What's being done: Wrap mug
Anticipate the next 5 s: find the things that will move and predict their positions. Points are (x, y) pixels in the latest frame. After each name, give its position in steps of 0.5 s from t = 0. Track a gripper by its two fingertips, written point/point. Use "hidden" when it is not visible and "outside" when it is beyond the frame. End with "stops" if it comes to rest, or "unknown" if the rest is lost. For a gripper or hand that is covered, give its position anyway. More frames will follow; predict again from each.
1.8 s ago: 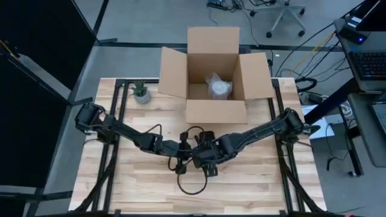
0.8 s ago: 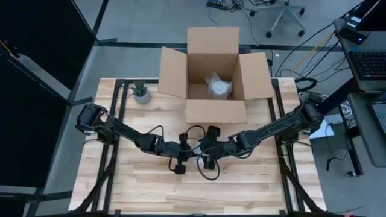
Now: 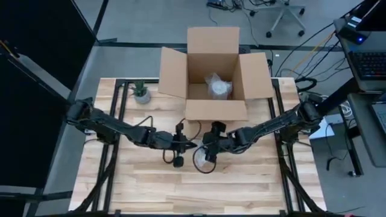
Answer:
bubble-wrapped mug: (202, 153) (204, 153) (205, 153) (203, 153) (204, 153) (205, 153) (208, 156) (214, 160) (219, 163) (216, 146) (213, 85)
left gripper: (197, 146)/(197, 145) (203, 148)/(203, 146) (204, 148)/(204, 146) (204, 148)/(204, 146) (204, 148)/(204, 146) (203, 148)/(203, 146) (201, 150)/(201, 148) (194, 155)/(194, 154) (188, 159)/(188, 158) (184, 156)/(184, 155) (183, 148)/(183, 147)
right gripper: (201, 146)/(201, 143) (201, 145)/(201, 142) (207, 159)/(206, 147) (197, 157)/(195, 145) (201, 156)/(198, 145) (200, 156)/(198, 149) (203, 157)/(201, 153) (210, 162)/(209, 158) (217, 165)/(216, 161) (220, 149)/(219, 145) (215, 93)/(216, 89)

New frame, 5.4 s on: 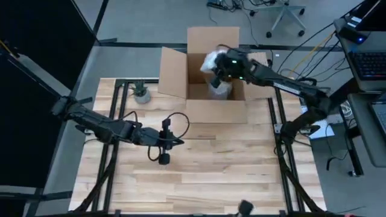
bubble-wrapped mug: (213, 63) (210, 70) (206, 77) (205, 83) (205, 87) stops
bubble-wrapped mug: (219, 87) (219, 88) (219, 88) (221, 91) (223, 94) stops
left gripper: (185, 143)/(185, 142) (185, 144)/(185, 143) (185, 145)/(185, 144) (185, 145)/(185, 144) (185, 146)/(185, 144) (185, 146)/(185, 145) (184, 147)/(184, 145) (184, 147)/(184, 146) (182, 148)/(182, 146) (175, 148)/(175, 146) (168, 146)/(168, 145)
right gripper: (212, 69)/(214, 65) (208, 74)/(210, 71) (204, 80)/(206, 77) (202, 84)/(204, 81) (202, 88)/(205, 85) (204, 90)/(207, 87) (210, 88)/(214, 81) (215, 85)/(222, 75) (223, 88)/(230, 76) (237, 113)/(239, 105) (248, 130)/(248, 126)

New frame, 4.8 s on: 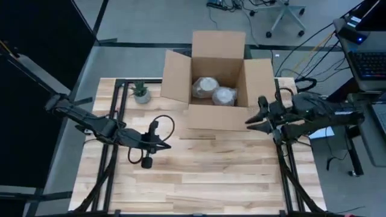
left gripper: (171, 148)/(171, 146) (163, 143)/(163, 142) (154, 134)/(154, 133) (151, 134)/(151, 133) (149, 135)/(149, 133) (150, 135)/(150, 134) (151, 130)/(151, 128) (153, 121)/(153, 119) stops
right gripper: (246, 128)/(245, 123) (249, 132)/(249, 130) (242, 136)/(242, 134) (245, 134)/(245, 133) (246, 129)/(246, 128) stops

